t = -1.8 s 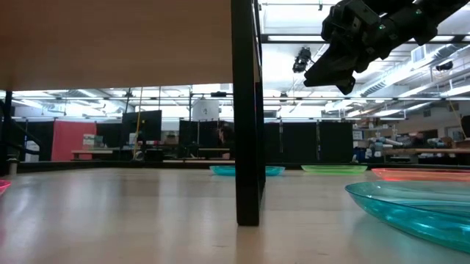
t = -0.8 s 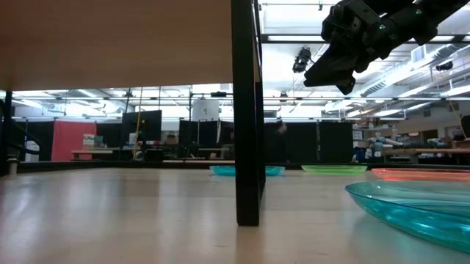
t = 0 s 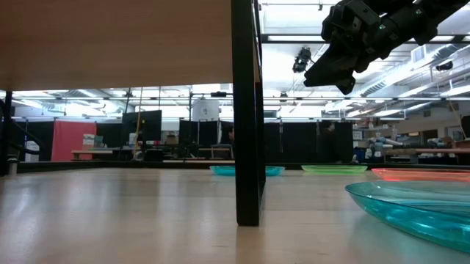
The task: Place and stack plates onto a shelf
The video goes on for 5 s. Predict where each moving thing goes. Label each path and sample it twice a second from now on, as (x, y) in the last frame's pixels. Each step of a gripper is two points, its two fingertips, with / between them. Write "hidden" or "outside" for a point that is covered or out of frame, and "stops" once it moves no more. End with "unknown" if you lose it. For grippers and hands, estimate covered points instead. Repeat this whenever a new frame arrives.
robot's left gripper: outside outside outside outside outside outside outside outside (109, 18)/(109, 18) (111, 28)/(112, 26) (111, 29)/(114, 26)

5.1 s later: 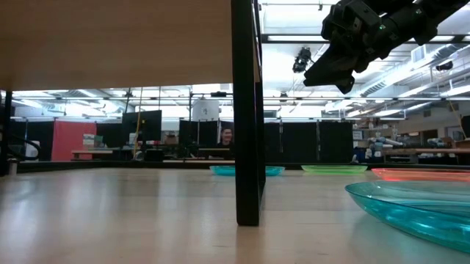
robot's left gripper: (111, 29)/(114, 26) (106, 34)/(119, 21) (105, 36)/(121, 20) (118, 44)/(129, 28) (138, 56)/(144, 42) (156, 59)/(159, 51) (179, 59)/(182, 55) (189, 70)/(193, 66) stops
robot's right gripper: (305, 77)/(305, 84) (305, 77)/(305, 84) (305, 77)/(305, 84) (305, 78)/(305, 84) (305, 77)/(305, 84) (300, 88)/(303, 94) (323, 119)/(329, 123) (345, 127)/(352, 130) (343, 145)/(350, 147) (335, 154)/(341, 157) (341, 151)/(347, 153)

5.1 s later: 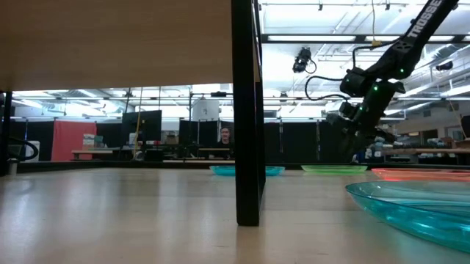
robot's right gripper: (342, 152)/(348, 154) (358, 146)/(365, 147) (366, 157)/(374, 158) (361, 160)/(369, 161) (360, 160)/(368, 161) (361, 164)/(369, 164) (360, 166)/(368, 167) (358, 172)/(366, 173) (356, 171)/(362, 173) (355, 171)/(356, 171) (356, 171)/(356, 171)

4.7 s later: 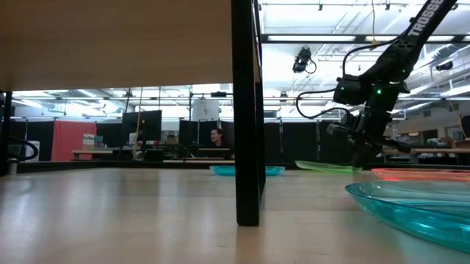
green translucent plate: (328, 168) (328, 168) (315, 158) (297, 134) (276, 92) (267, 66) (259, 62) (252, 67) (247, 68) stops
robot's left gripper: (190, 70)/(193, 65) (190, 70)/(193, 65) (190, 70)/(193, 65) (190, 70)/(194, 64) (202, 59)/(207, 52) (205, 53)/(211, 47) (218, 63)/(225, 58) (215, 72)/(223, 69) (213, 72)/(220, 70) (215, 72)/(218, 71) (216, 71)/(217, 71)
robot's right gripper: (356, 171)/(356, 171) (355, 171)/(356, 171) (354, 169)/(354, 169) (320, 127)/(320, 127) (298, 91)/(298, 91) (297, 71)/(297, 71) (287, 66)/(287, 66) (279, 70)/(279, 70) (276, 69)/(276, 69) stops

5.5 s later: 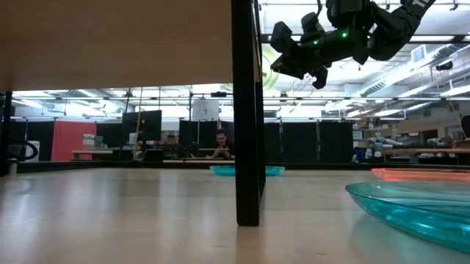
green translucent plate: (245, 70) (241, 47) (237, 24) hidden hidden hidden hidden hidden hidden hidden hidden
robot's left gripper: (217, 71)/(217, 71) (216, 69)/(216, 69) (207, 50)/(207, 50) (169, 17)/(169, 17) (57, 14)/(57, 14) (12, 15)/(12, 15) (0, 25)/(0, 25) (7, 35)/(7, 35) (11, 38)/(11, 38) (13, 39)/(13, 39) (22, 48)/(21, 41)
robot's right gripper: (271, 67)/(274, 69) (271, 61)/(278, 67) (287, 36)/(293, 42) (299, 40)/(306, 45) (297, 45)/(303, 50) stops

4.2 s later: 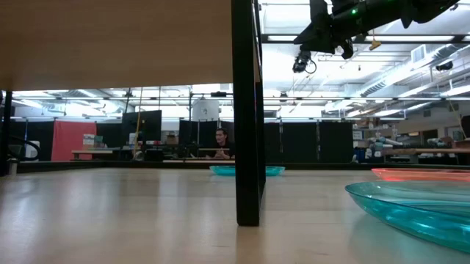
orange translucent plate: (428, 175) (428, 175) (428, 175) (428, 175) (428, 175) (428, 175) (428, 175) (428, 175) (428, 175) (426, 174) (416, 165)
robot's left gripper: (13, 39)/(13, 39) (20, 45)/(20, 42) (23, 50)/(23, 41) (49, 58)/(50, 49) (95, 52)/(98, 40) (104, 54)/(108, 43) stops
robot's right gripper: (294, 43)/(300, 48) (294, 43)/(300, 48) (294, 43)/(300, 48) (291, 40)/(297, 47) (296, 67)/(300, 74) (333, 95)/(334, 101) (358, 113)/(355, 118) (367, 143)/(362, 147) (384, 169)/(376, 172) (387, 174)/(381, 177) (385, 176)/(383, 177)

